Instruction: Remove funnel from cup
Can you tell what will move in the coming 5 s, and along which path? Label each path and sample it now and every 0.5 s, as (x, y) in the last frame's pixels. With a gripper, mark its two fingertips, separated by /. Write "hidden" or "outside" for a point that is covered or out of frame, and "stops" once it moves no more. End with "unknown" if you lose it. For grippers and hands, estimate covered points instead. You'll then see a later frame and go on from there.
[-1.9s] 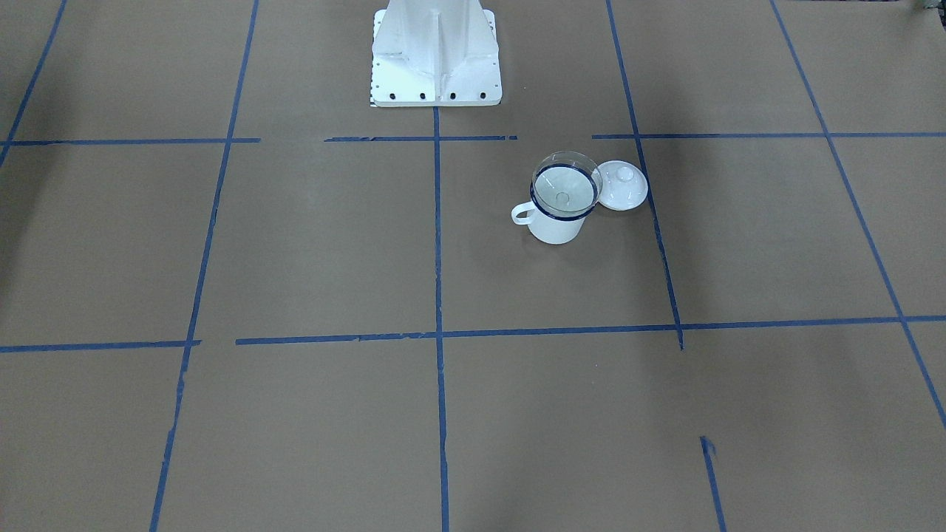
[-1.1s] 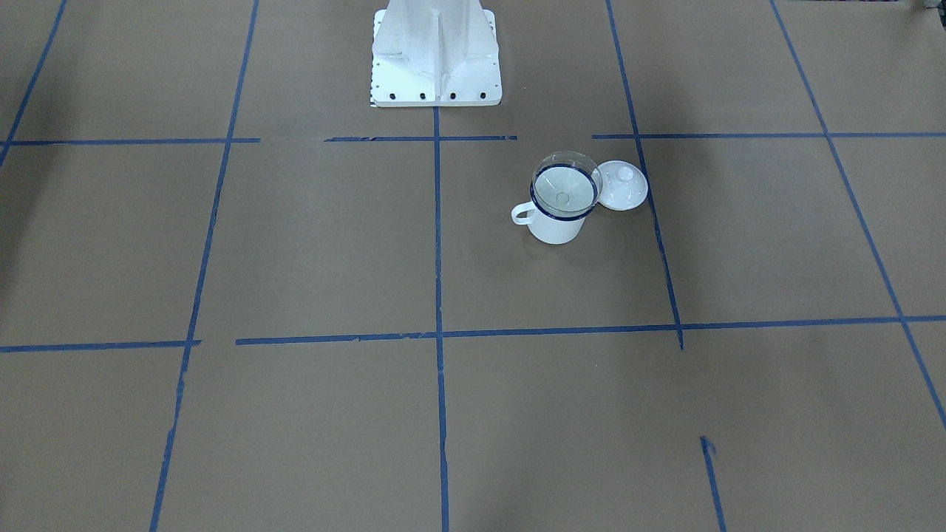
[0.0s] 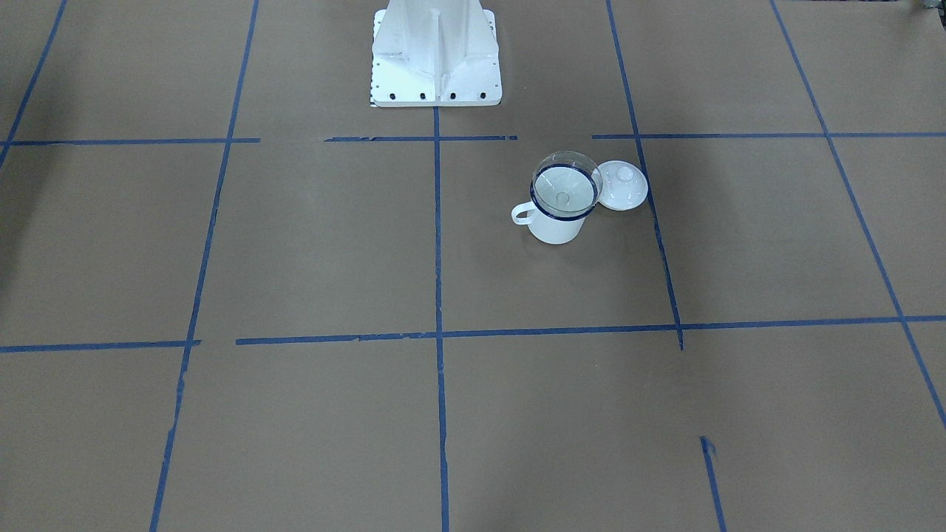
clear plastic funnel: (566, 186) (566, 186) (566, 186) (566, 186) (566, 186) (573, 189) (585, 195) (597, 207) (609, 300) (620, 383) (627, 395)
robot's left gripper: outside (853, 229)/(801, 216) (677, 210)/(624, 214) (585, 185)/(532, 195) (561, 187)/(514, 197) (540, 192)/(534, 193) (548, 160)/(546, 160) (571, 201)/(569, 202) (599, 322)/(598, 322) (634, 396)/(633, 397) (631, 396)/(630, 398)

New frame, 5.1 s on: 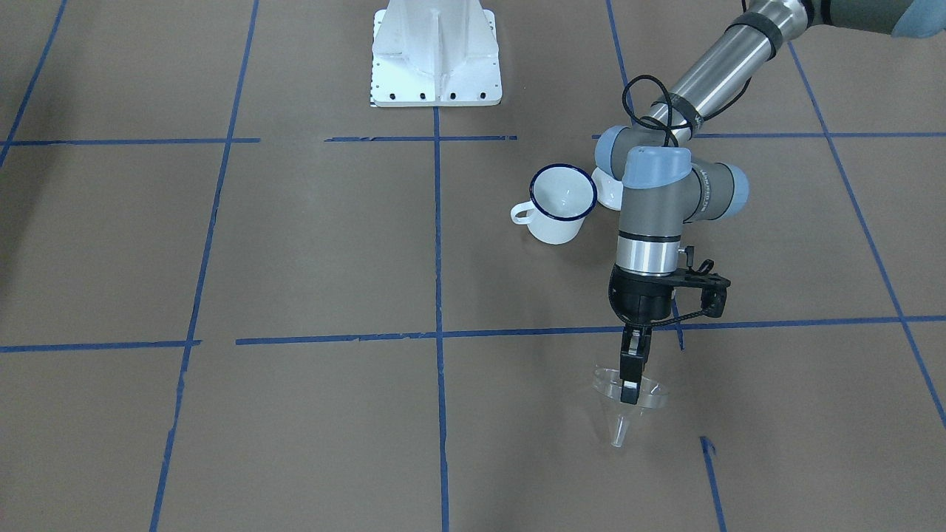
white round lid: (621, 185) (621, 185) (621, 185) (621, 185) (621, 185) (621, 185) (621, 185) (621, 185) (621, 185) (622, 182) (633, 164)
robot's left gripper: (632, 395)/(631, 398) (635, 363)/(618, 383) (681, 280)/(638, 284) (693, 215)/(643, 209) (666, 182)/(618, 179) (656, 181)/(610, 180) (651, 180)/(608, 179) (642, 181)/(613, 180) (642, 181)/(613, 180) (635, 180)/(618, 179) (649, 157)/(630, 157)

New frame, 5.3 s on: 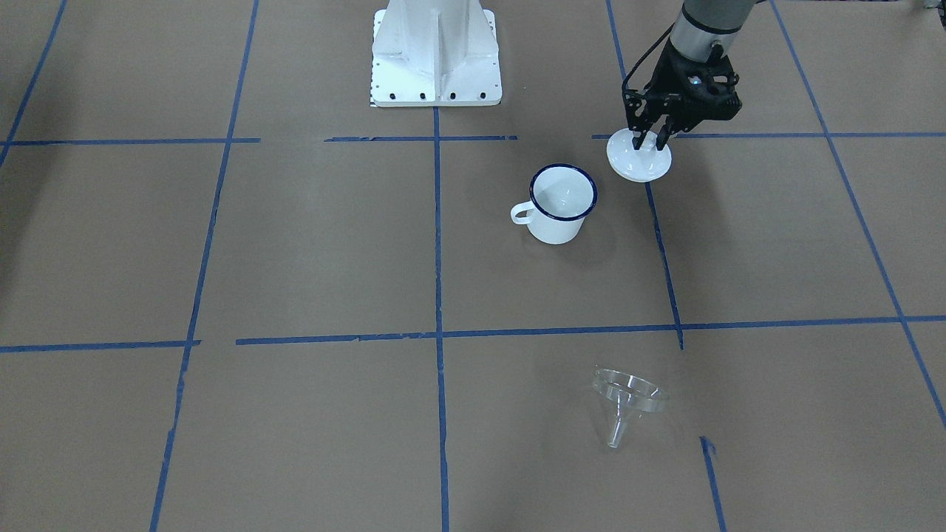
white round lid: (639, 155) (610, 166) (582, 177) (566, 183) stops
robot's left gripper: (661, 141)/(641, 141) (623, 160)/(602, 161) (594, 173)/(574, 174) (585, 176)/(565, 177) (583, 176)/(564, 178) (580, 184)/(560, 185) (580, 185)/(561, 186) (591, 181)/(554, 184) (648, 174)/(591, 167) (887, 186)/(820, 172) outside

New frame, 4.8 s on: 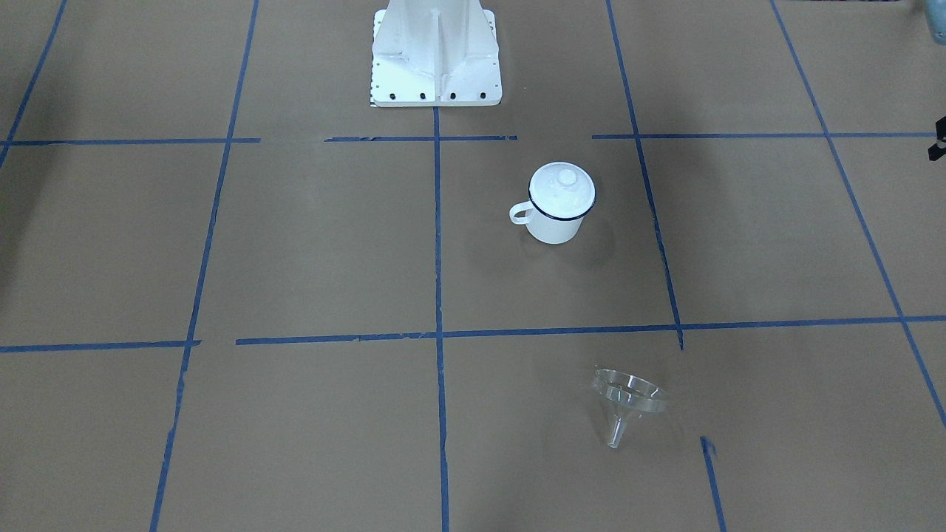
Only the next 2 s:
robot's left gripper: outside/(932, 155) outside outside stops

